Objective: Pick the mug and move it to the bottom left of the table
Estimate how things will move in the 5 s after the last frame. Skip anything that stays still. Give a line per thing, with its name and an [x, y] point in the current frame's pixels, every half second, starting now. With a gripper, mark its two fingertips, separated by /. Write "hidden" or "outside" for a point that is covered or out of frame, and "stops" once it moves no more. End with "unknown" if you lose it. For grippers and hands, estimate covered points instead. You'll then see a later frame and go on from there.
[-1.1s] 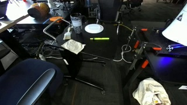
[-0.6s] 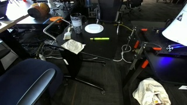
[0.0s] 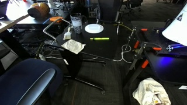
gripper: outside outside outside outside outside [76, 0]/[77, 6] [75, 8]/[76, 14] [75, 12]/[76, 17] [76, 14]/[77, 19] [78, 19]/[78, 24] [76, 22]/[76, 25]

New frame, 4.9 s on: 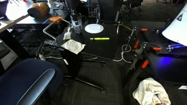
black and white patterned mug: [77, 23] [76, 23] [77, 23] [81, 23] [88, 26] [95, 30] [100, 33] [100, 35] [97, 36] stops
gripper: [76, 22]/[77, 25] [75, 23]/[75, 23] [76, 23]/[76, 23] [80, 21]/[80, 22] [87, 24]/[87, 25] [96, 28]/[97, 29] [102, 32]/[103, 33] [101, 34]/[102, 35] [98, 36]/[99, 37] [97, 36]/[98, 37] [95, 36]/[97, 38]

